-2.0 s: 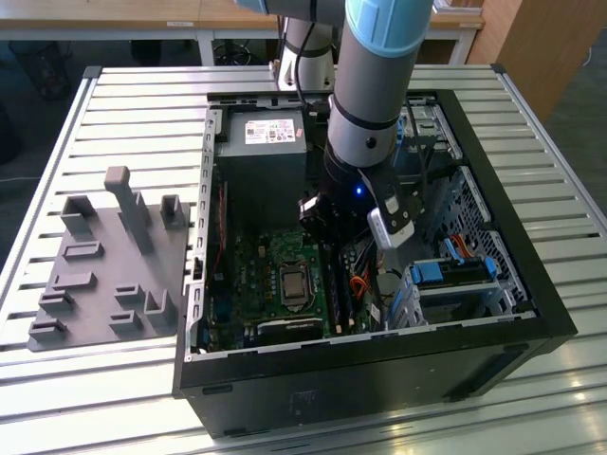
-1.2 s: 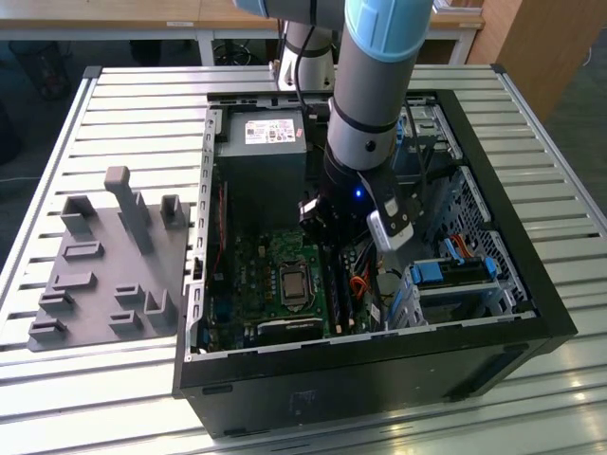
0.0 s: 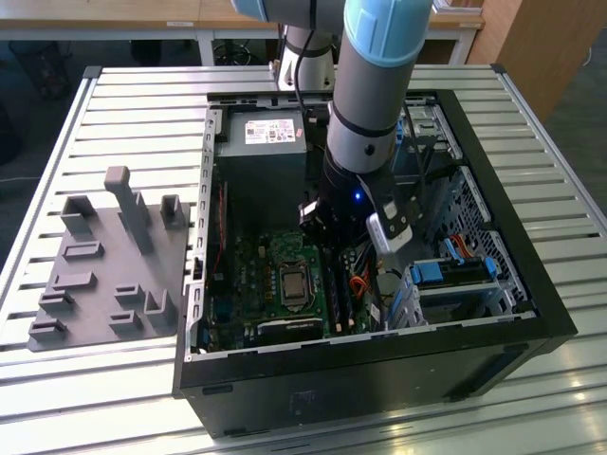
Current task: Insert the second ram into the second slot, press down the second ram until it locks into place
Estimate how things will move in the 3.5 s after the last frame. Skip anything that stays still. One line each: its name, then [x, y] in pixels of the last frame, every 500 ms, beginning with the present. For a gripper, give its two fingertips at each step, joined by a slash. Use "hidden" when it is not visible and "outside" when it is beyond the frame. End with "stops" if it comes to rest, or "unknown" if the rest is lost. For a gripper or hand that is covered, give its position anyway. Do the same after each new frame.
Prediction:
black robot gripper: [330, 270]/[337, 269] [330, 268]/[337, 267] [330, 267]/[337, 266] [331, 265]/[337, 264] [331, 263]/[338, 262] [331, 261]/[338, 260] stops

